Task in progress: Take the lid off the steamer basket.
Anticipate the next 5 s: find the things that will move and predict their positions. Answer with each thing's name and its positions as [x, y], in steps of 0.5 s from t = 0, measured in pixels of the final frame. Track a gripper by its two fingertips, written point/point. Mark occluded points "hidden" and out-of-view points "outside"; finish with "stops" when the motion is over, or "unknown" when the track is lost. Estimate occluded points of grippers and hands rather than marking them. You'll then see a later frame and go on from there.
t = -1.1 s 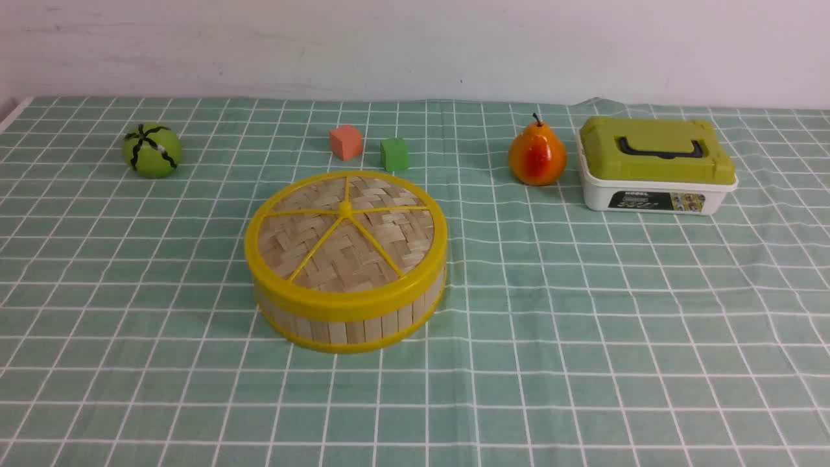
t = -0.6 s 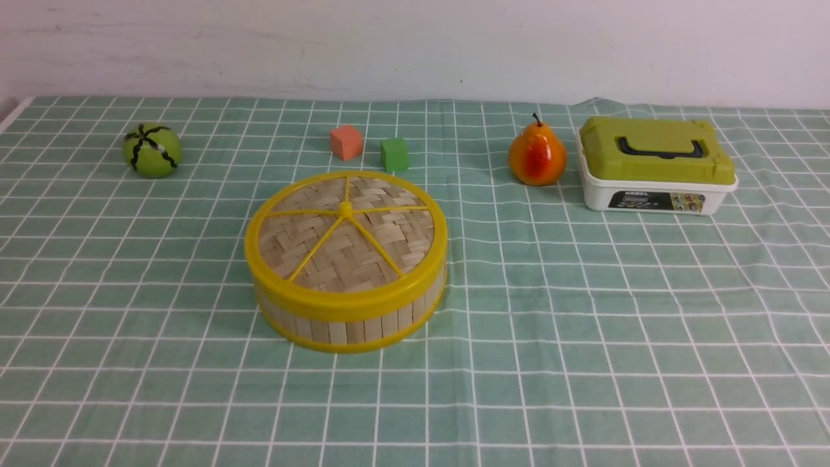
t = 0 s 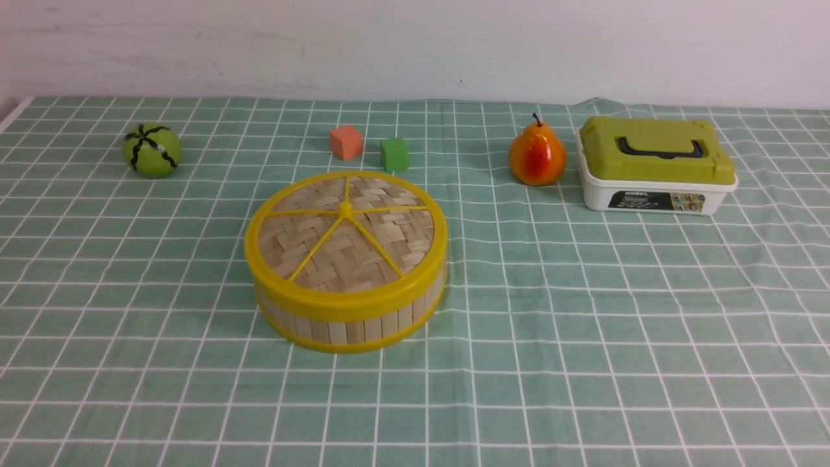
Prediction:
yellow-rimmed woven steamer lid: [346, 241] [346, 241] [346, 241] [346, 241] [346, 241] [346, 241] [346, 241] [346, 241] [346, 241] [322, 212] [249, 124]
robot's left gripper: outside outside outside [45, 460]/[42, 451] [130, 365]/[130, 365] [230, 238]/[230, 238] [328, 187]/[364, 185] [324, 220]/[356, 221] [334, 210]/[361, 211] [339, 212]/[357, 212] [314, 158]/[327, 159]

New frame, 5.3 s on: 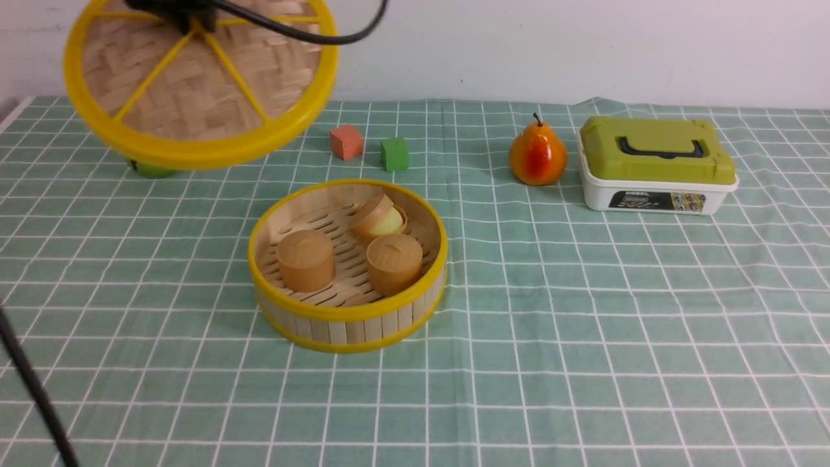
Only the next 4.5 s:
yellow-rimmed woven steamer lid: [201, 65] [101, 273] [128, 329] [148, 338] stops
robot's left gripper: [174, 16]/[190, 16] [38, 271]/[55, 269] [122, 294]/[136, 291] [125, 279]/[155, 270] outside outside outside outside outside outside

